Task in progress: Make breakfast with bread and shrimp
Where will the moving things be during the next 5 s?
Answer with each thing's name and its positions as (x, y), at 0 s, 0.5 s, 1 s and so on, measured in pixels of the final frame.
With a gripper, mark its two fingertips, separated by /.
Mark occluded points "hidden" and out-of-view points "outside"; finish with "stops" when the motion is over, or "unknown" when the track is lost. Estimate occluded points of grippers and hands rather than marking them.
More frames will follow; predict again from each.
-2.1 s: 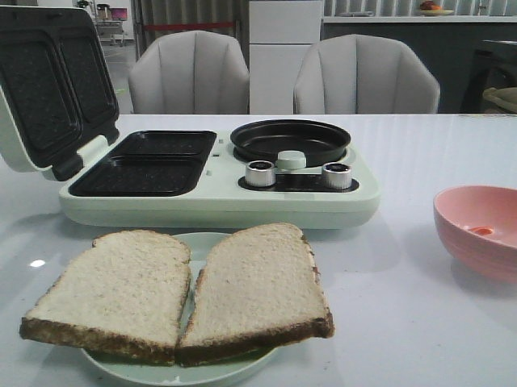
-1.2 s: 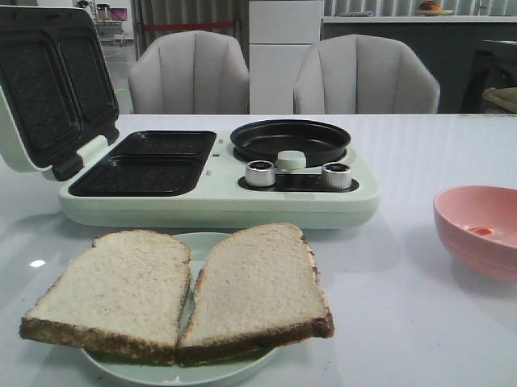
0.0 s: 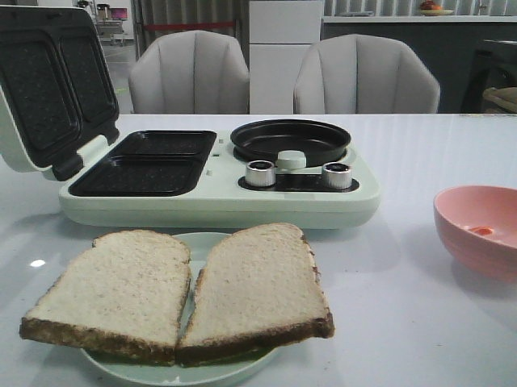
bread slice: (113, 294) (113, 294) (113, 294) (113, 294) (113, 294) (116, 287) (128, 249) (159, 69) (172, 49) (166, 94) (176, 121)
robot's left gripper: outside outside outside outside (70, 247)/(54, 336) (78, 278)/(67, 327) (74, 221)/(71, 244) outside outside/(122, 3) (139, 55)/(143, 67) (151, 82)/(156, 102)

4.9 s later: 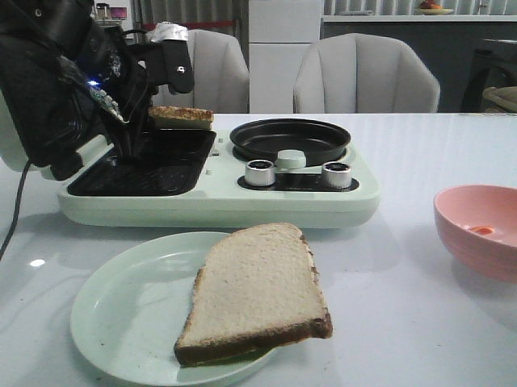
bread slice: (174, 118) (178, 132) (178, 136) stops
robot's left gripper: (151, 87)/(155, 99) (149, 78)/(159, 115) (109, 13)/(132, 56) outside/(12, 54) outside outside stops
robot's right gripper: outside outside outside outside outside outside outside (459, 180)/outside (293, 262)/(348, 290) (268, 284)/(304, 301) (273, 271)/(300, 283)

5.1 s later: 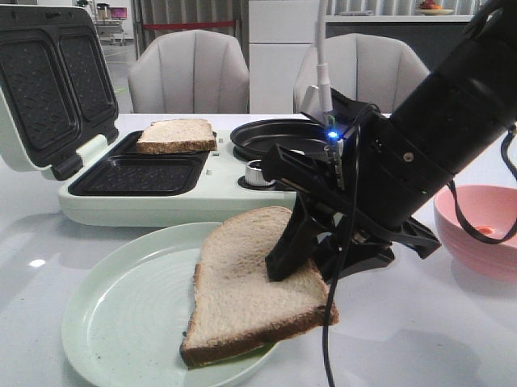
bread slice: (257, 285) (260, 283) (262, 281) (265, 279) (271, 288) (233, 172) (142, 123) (140, 155) (143, 163) stops
robot's right gripper: (273, 271)/(300, 283) (275, 257)/(302, 269) (278, 259)/(304, 270) (279, 260)/(307, 271) (282, 261)/(306, 270) (239, 87)/(262, 104) (152, 106)/(170, 120) (153, 117)/(188, 139) (228, 21)/(269, 29) (439, 37)/(493, 37) outside

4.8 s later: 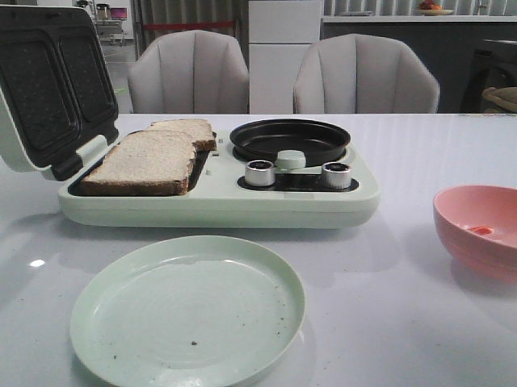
sandwich maker lid: (50, 89) (50, 89) (50, 89) (50, 89) (50, 89) (51, 89) (65, 86) (129, 127) (144, 141) stops

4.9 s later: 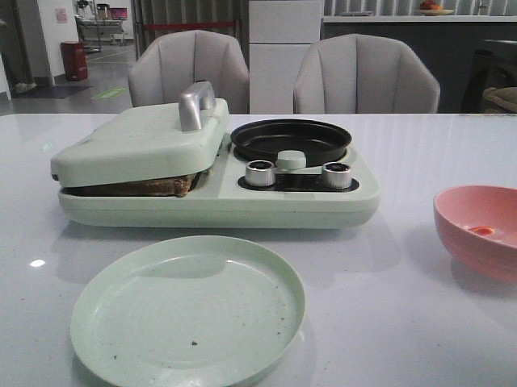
pink bowl: (494, 232) (494, 232) (494, 232) (494, 232) (486, 225) (433, 133) (371, 58) (328, 45) (309, 41) (302, 66) (318, 16)
shrimp: (483, 234) (483, 234) (483, 234) (483, 234) (476, 228) (418, 142) (355, 75) (317, 73) (300, 74) (295, 102) (310, 52)
robot's right gripper: outside outside outside outside outside outside (414, 16)/(431, 10) (341, 17)/(351, 2) outside (311, 24)/(314, 8) outside

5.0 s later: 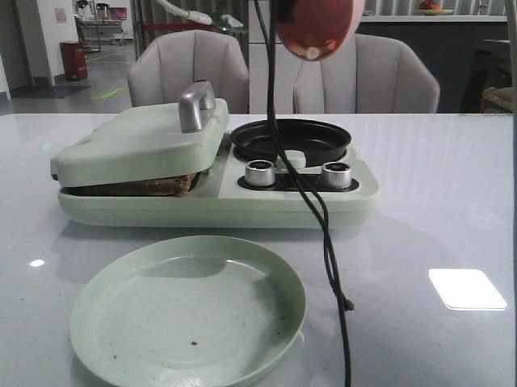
pink bowl: (319, 14) (313, 42) (349, 31) (404, 106) (459, 181) (502, 241) stops
shrimp: (311, 50) (259, 139) (258, 146) stops

